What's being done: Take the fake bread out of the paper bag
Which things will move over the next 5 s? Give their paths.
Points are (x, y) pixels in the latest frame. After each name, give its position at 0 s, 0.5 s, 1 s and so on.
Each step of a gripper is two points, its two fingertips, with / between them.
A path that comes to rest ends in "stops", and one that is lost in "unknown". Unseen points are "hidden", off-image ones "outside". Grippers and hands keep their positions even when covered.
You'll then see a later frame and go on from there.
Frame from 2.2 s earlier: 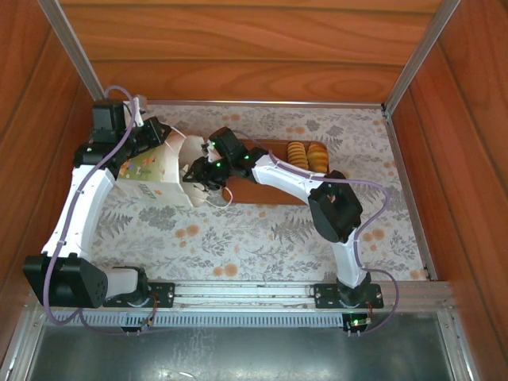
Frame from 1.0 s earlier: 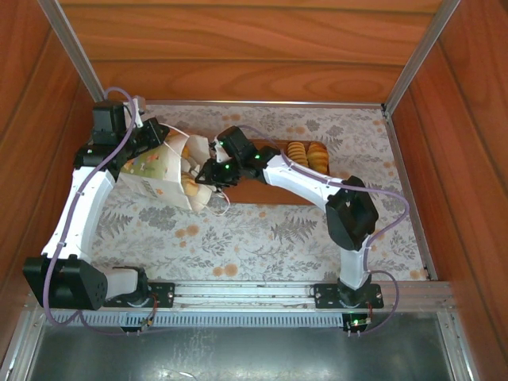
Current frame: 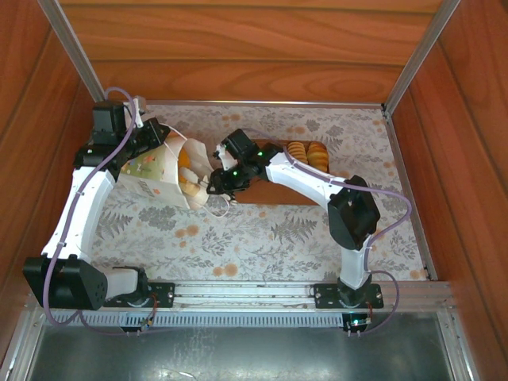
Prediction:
small oval bread roll: (181, 159) (180, 160) (179, 160) (182, 156) (203, 158) (243, 162) (255, 173) (257, 176) (268, 165) (269, 163) (256, 172)
white tongs: (203, 185) (200, 182) (200, 180) (209, 180) (234, 187) (266, 192) (273, 198) (277, 191) (284, 181) (284, 181) (271, 190)
robot's right gripper: (208, 192)/(220, 190) (203, 191)/(213, 190) (201, 186)/(207, 186) (207, 182)/(213, 181) (237, 198)/(242, 196) (273, 202)/(279, 199) (276, 209)/(286, 205) (279, 195)/(291, 196) (278, 191)/(285, 192) (285, 193)/(292, 188) (275, 202)/(284, 195)

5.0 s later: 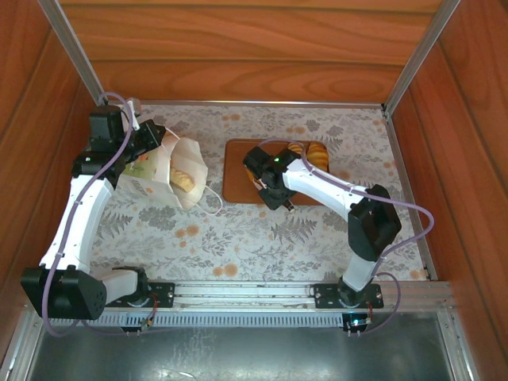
small oval bread roll: (256, 172) (264, 157) (260, 160) (263, 161) (264, 161) (260, 164) (259, 168) (259, 168) (260, 167) (268, 164) (278, 161)
white tongs: (271, 190) (278, 179) (274, 182) (273, 183) (271, 180) (265, 185) (274, 175) (269, 172) (269, 171) (276, 167) (280, 165)
robot's right gripper: (275, 203)/(284, 195) (286, 189)/(292, 184) (281, 194)/(288, 186) (282, 192)/(287, 186) (282, 189)/(287, 182) (267, 203)/(275, 192) (273, 183)/(285, 177) (268, 179)/(280, 175) (270, 180)/(281, 176) (274, 175)/(284, 174) (274, 171)/(284, 172)

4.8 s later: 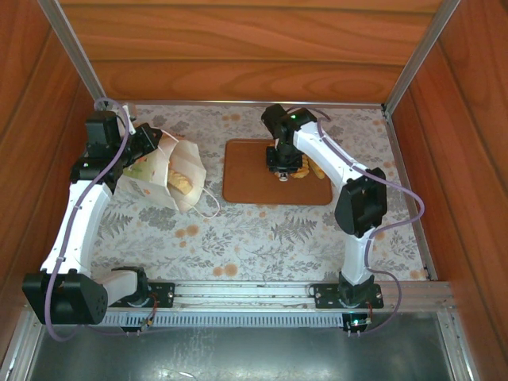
white tongs: (280, 165) (280, 165) (280, 165) (279, 164) (268, 164) (241, 173) (212, 187) (203, 189) (204, 194) (204, 198) (208, 204)
robot's left gripper: (160, 131)/(160, 131) (159, 131)/(159, 131) (160, 131)/(160, 131) (160, 131)/(160, 131) (160, 132)/(160, 132) (158, 131)/(158, 130) (158, 130)/(158, 130) (158, 130)/(158, 130) (159, 130)/(159, 130) (156, 132)/(156, 132) (150, 149)/(150, 149)
robot's right gripper: (274, 172)/(285, 172) (274, 172)/(285, 173) (273, 172)/(286, 173) (273, 171)/(287, 171) (272, 171)/(285, 171) (244, 180)/(254, 180) (215, 199)/(224, 198) (207, 194)/(217, 193) (202, 198)/(213, 198) (206, 204)/(213, 203) (214, 214)/(220, 207)

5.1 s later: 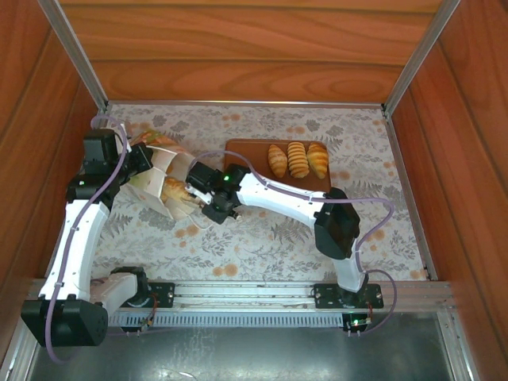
round brown bun: (160, 194) (156, 197) (156, 197) (156, 194) (155, 194) (154, 196) (154, 197) (155, 197) (157, 197) (184, 193) (217, 188)
white tongs: (209, 206) (206, 205) (203, 204) (201, 199) (200, 199) (188, 205) (179, 207) (178, 207) (179, 207) (205, 205) (238, 203)
robot's left gripper: (150, 150)/(150, 150) (152, 154)/(152, 154) (152, 154)/(152, 154) (150, 154)/(150, 154) (150, 154)/(150, 154) (150, 154)/(150, 154) (150, 153)/(150, 153) (151, 153)/(151, 153) (152, 153)/(152, 153) (154, 148)/(154, 148) (160, 140)/(160, 140)
robot's right gripper: (215, 215)/(222, 205) (208, 217)/(217, 207) (202, 214)/(212, 205) (205, 209)/(211, 203) (200, 204)/(210, 196) (192, 215)/(200, 205) (183, 220)/(190, 209) (182, 219)/(187, 207) (186, 214)/(189, 206) (194, 205)/(198, 201) (224, 209)/(228, 207)

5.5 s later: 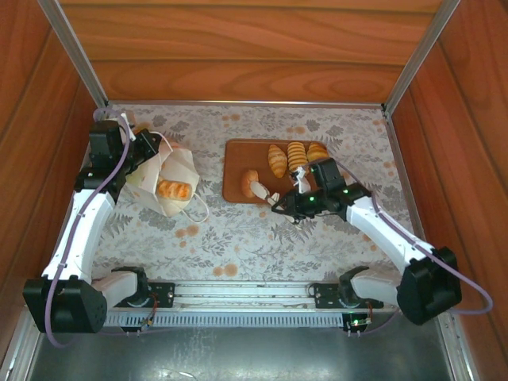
round brown bun: (250, 183) (253, 183) (255, 185) (256, 186) (256, 186) (256, 187) (257, 188) (264, 189) (291, 191) (313, 192) (316, 190)
white tongs: (271, 200) (278, 199) (283, 194) (273, 192) (267, 189) (268, 192) (268, 193) (274, 192) (299, 194) (319, 194) (320, 190)
robot's right gripper: (271, 210)/(276, 212) (276, 204)/(281, 208) (285, 205)/(293, 209) (274, 200)/(287, 195) (267, 195)/(281, 188) (268, 199)/(278, 195) (265, 200)/(280, 194) (272, 199)/(282, 195) (293, 202)/(303, 199) (317, 202)/(328, 201) (317, 198)/(330, 198)

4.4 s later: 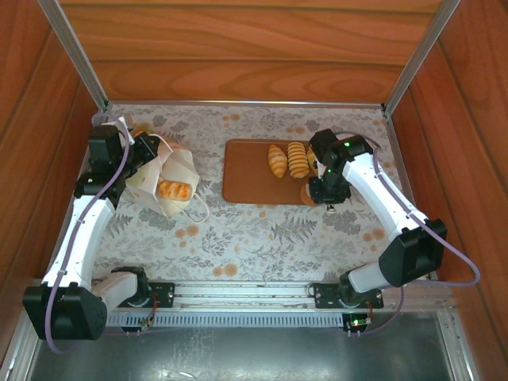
white tongs: (318, 195) (320, 190) (319, 189) (320, 191) (320, 192) (313, 185) (250, 187) (216, 202) (206, 191) (201, 190) (204, 187)
robot's right gripper: (317, 203)/(328, 203) (318, 198)/(330, 198) (316, 197)/(332, 197) (318, 198)/(333, 198) (318, 201)/(332, 201) (310, 192)/(323, 193) (254, 199)/(264, 193) (224, 208)/(230, 196) (213, 200)/(218, 185) (210, 198)/(213, 188) (213, 195)/(215, 186)

